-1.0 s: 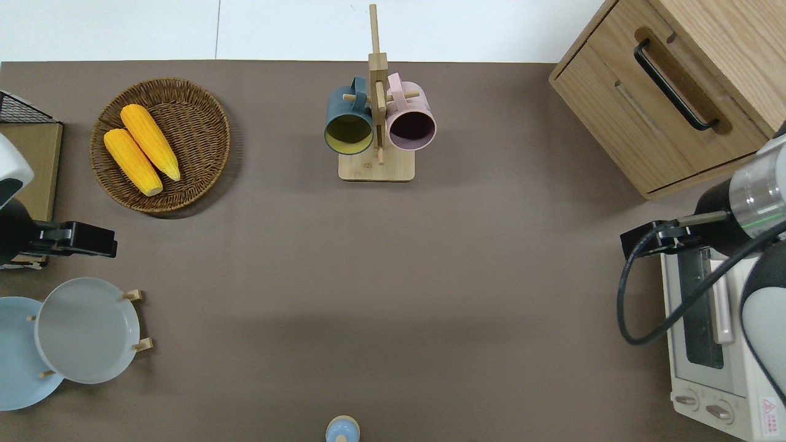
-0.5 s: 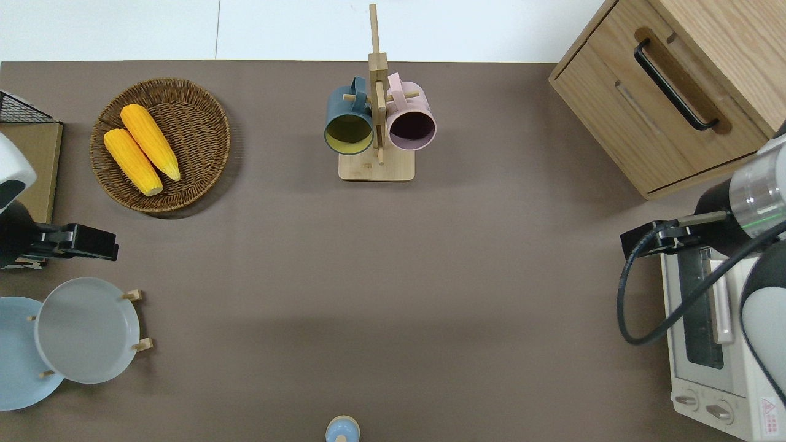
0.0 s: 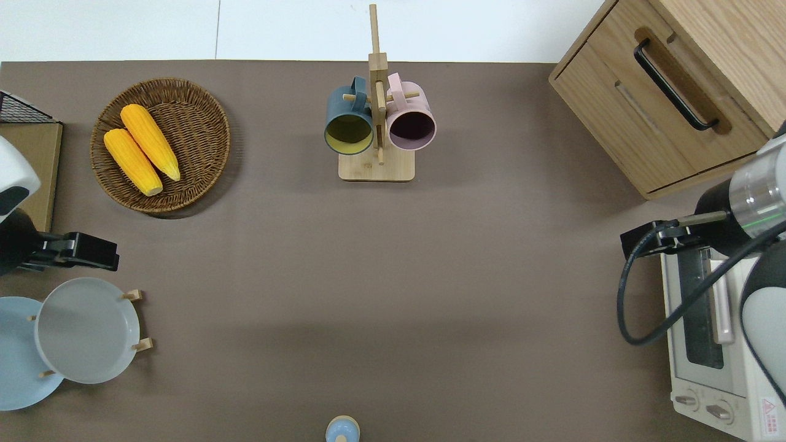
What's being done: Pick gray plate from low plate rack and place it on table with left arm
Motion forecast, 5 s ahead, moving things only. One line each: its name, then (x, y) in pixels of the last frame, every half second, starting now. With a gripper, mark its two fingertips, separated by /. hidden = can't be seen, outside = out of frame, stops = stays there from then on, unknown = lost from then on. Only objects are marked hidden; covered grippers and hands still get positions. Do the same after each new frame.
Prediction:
gray plate: (87, 330) (87, 330) (87, 330) (87, 330) (87, 330) (87, 330) (87, 330) (87, 330) (87, 330) (86, 330) (71, 329)
robot's left gripper: (113, 265)/(45, 266) (113, 296)/(44, 297) (120, 326)/(51, 328) (121, 331)/(54, 334) (69, 332)/(2, 339) (36, 340)/outside (39, 334)/outside (60, 333)/outside (64, 334)/(8, 348) (55, 336)/(41, 339) (39, 334)/(29, 337)

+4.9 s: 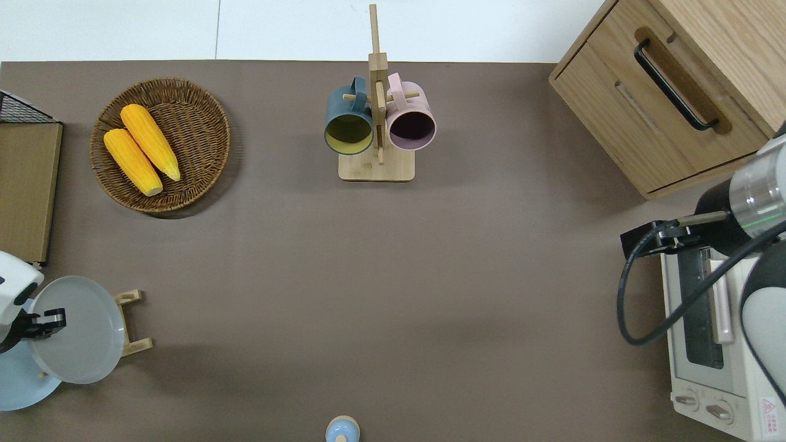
gray plate: (75, 329) (46, 333) (85, 323) (129, 319) (173, 319) (217, 318) (238, 321) (243, 323) (255, 322) stops
robot's left gripper: (45, 334)/(34, 337) (9, 337)/outside (34, 329)/(24, 332) (118, 317)/(109, 319) (168, 311)/(162, 312) (199, 312)/(193, 312) (211, 318)/(206, 317) (214, 319)/(208, 319) (221, 319)/(197, 318) (211, 312)/(178, 310) (173, 288)/(126, 285)

